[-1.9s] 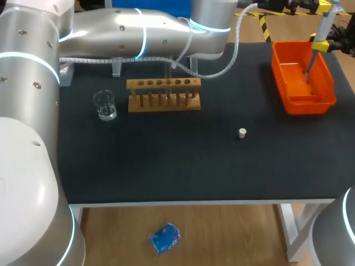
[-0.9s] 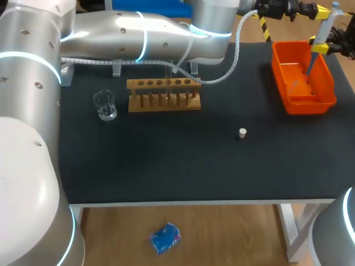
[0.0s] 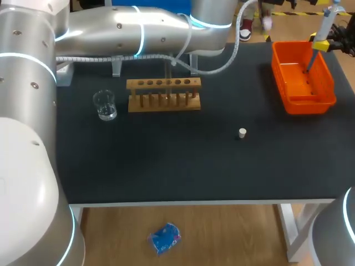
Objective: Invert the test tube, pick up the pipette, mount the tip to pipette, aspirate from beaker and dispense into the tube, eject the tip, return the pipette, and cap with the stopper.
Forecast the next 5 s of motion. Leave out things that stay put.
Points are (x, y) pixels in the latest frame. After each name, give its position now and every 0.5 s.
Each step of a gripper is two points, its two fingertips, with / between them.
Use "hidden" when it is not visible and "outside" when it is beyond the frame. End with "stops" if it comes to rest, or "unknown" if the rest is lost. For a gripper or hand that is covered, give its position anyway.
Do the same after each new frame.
robot's left gripper: outside outside outside/(301, 2) outside/(283, 7) outside/(282, 8) (258, 2)/(271, 18) (241, 36)/(253, 58) (219, 49)/(231, 69) (218, 47)/(228, 69) (210, 49)/(218, 73) (202, 56)/(210, 80)

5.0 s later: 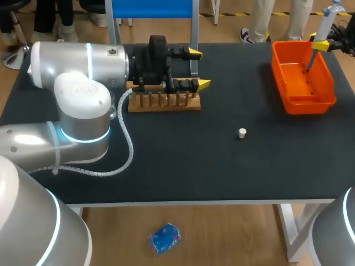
grey and blue pipette: (323, 32) (323, 32) (321, 43) (314, 53) (302, 60) (300, 65) (273, 69) (242, 75) (212, 74) (204, 72) (202, 71)
robot's right gripper: (312, 44)/(308, 39) (312, 44)/(308, 39) (317, 50)/(313, 45) (295, 73)/(291, 68) (290, 73)/(287, 68) (285, 79)/(283, 74) (262, 82)/(260, 76) (225, 88)/(223, 82) (198, 85)/(197, 78) (187, 85)/(186, 78) (187, 84)/(186, 77)

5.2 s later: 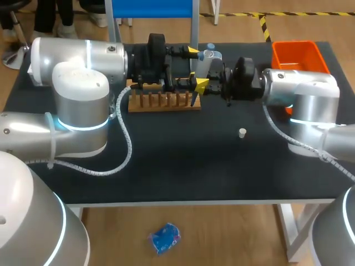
grey and blue pipette: (203, 71) (203, 70) (203, 69) (202, 68) (202, 68) (202, 68) (202, 68) (202, 68) (203, 68) (203, 68) (181, 61)
robot's left gripper: (202, 55)/(208, 79) (202, 56)/(208, 79) (204, 64)/(206, 70) (204, 64)/(206, 70) (204, 64)/(206, 70) (204, 64)/(206, 70) (204, 64)/(206, 70) (204, 64)/(206, 70) (204, 64)/(206, 70) (204, 64)/(206, 70) (182, 55)/(185, 61)
robot's right gripper: (188, 84)/(188, 77) (188, 81)/(188, 74) (187, 81)/(187, 74) (188, 86)/(187, 70) (206, 93)/(206, 70) (244, 106)/(242, 84) (265, 126)/(261, 105) (263, 133)/(260, 111) (266, 138)/(264, 117) stops

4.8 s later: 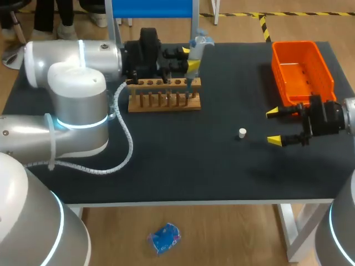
grey and blue pipette: (195, 60) (160, 61) (144, 65) (133, 57) (108, 35) (104, 25) (102, 19) (106, 11) (116, 7) (121, 7) (123, 8)
robot's left gripper: (196, 55)/(199, 61) (158, 56)/(163, 61) (144, 58)/(148, 63) (129, 49)/(134, 54) (102, 26)/(108, 30) (101, 15)/(106, 19) (99, 15)/(105, 18) (105, 3)/(111, 6) (113, 2)/(120, 4) (114, 2)/(121, 3) (117, 5)/(124, 6)

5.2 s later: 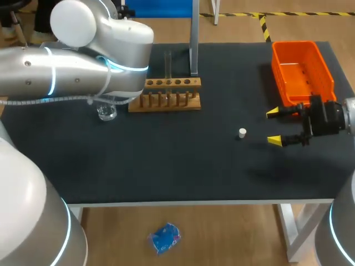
grey and blue pipette: (123, 8) (123, 8) (122, 11) (122, 16) (122, 19) stops
robot's left gripper: (117, 7)/(124, 8) (117, 8)/(124, 9) (118, 11)/(125, 12) (118, 14)/(124, 14) (108, 10)/(132, 12) outside/(131, 7) (105, 6)/(126, 23) (105, 18)/(120, 37) (121, 31)/(129, 49) (127, 44)/(135, 61) (127, 45)/(135, 62)

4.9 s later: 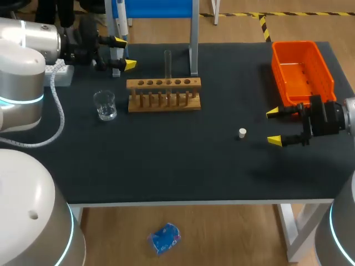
robot's right gripper: (266, 139)/(265, 117) (255, 133)/(257, 113) (248, 137)/(251, 119) (241, 140)/(244, 123) (237, 137)/(239, 124) (236, 136)/(238, 125) (236, 132)/(237, 128) (235, 137)/(238, 123) (236, 137)/(238, 126) (237, 133)/(238, 130) (237, 129)/(237, 125)

